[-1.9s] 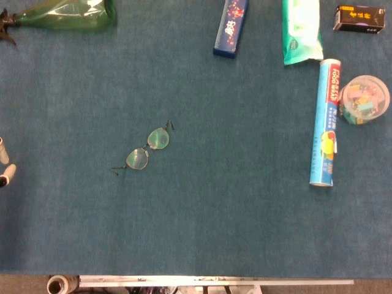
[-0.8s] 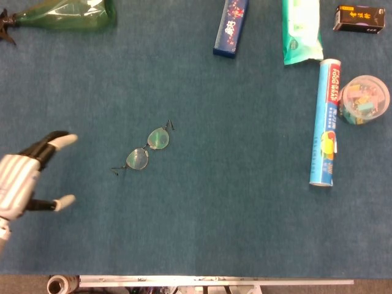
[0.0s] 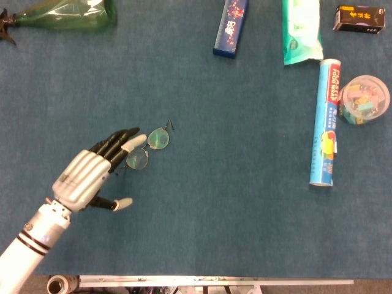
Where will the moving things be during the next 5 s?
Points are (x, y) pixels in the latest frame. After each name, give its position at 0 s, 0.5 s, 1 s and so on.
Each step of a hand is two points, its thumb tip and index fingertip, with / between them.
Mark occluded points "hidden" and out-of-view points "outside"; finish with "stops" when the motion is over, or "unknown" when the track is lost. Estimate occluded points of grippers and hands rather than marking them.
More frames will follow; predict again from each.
wire-framed eyeglasses: (147, 149) (147, 149) (147, 149) (145, 156) (138, 162) (131, 164) (131, 164) (131, 164) (132, 165) (134, 166) (132, 169)
five-fingered robot hand: (131, 200)/(146, 137) (137, 187)/(146, 124) (134, 175)/(135, 113) (119, 164)/(115, 102) (108, 156)/(100, 95) (95, 157)/(86, 95) (77, 155)/(67, 92) (79, 140)/(63, 77) (94, 138)/(77, 73) (110, 144)/(95, 80) (126, 154)/(115, 90)

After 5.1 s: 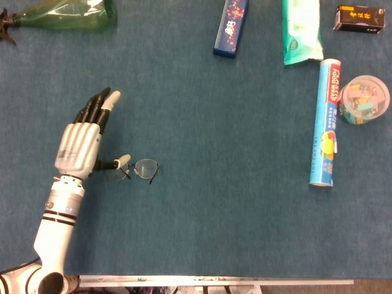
five-fingered robot hand: (129, 156)/(119, 92) (140, 165)/(134, 104) (147, 167)/(145, 107) (152, 165)/(150, 106) (148, 160)/(145, 98) (136, 155)/(130, 89) (138, 161)/(131, 89) (158, 167)/(160, 102) (175, 171)/(184, 109) (184, 176)/(196, 116) (187, 177)/(199, 117)

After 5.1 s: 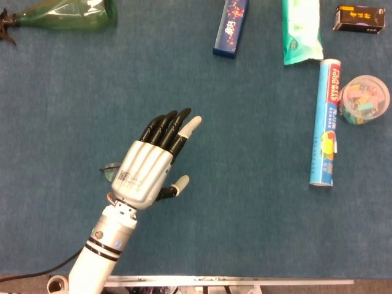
five-fingered robot hand: (187, 176)/(200, 118) (184, 172)/(195, 114) (175, 169)/(182, 110) (170, 171)/(175, 111) (178, 173)/(184, 115) (171, 170)/(176, 112) (167, 167)/(170, 109) (159, 163)/(158, 106) (156, 165)/(155, 109) (165, 178)/(168, 121) (168, 171)/(170, 113)

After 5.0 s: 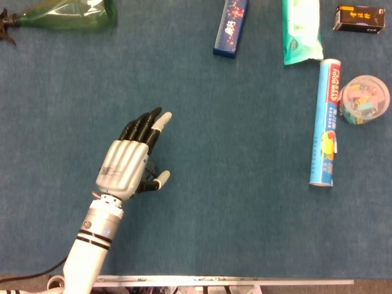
five-fingered robot hand: (168, 171)/(170, 113) (159, 163)/(157, 105) (152, 157)/(152, 106) (151, 159)/(152, 109) (152, 159)/(154, 110) (151, 156)/(155, 109) (143, 154)/(149, 111) (135, 158)/(140, 116) (131, 163)/(136, 124) (130, 168)/(137, 129) (132, 169)/(139, 130)

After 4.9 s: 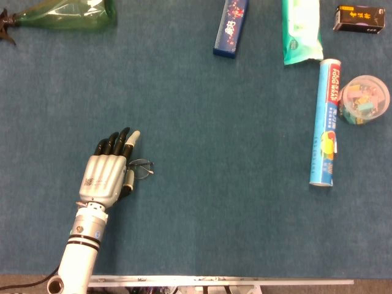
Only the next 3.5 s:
five-fingered robot hand: (130, 170)/(138, 132) (136, 162)/(143, 121) (128, 156)/(135, 116) (126, 158)/(133, 120) (127, 161)/(134, 123) (113, 155)/(118, 115) (69, 141)/(67, 93) (35, 135)/(23, 80)

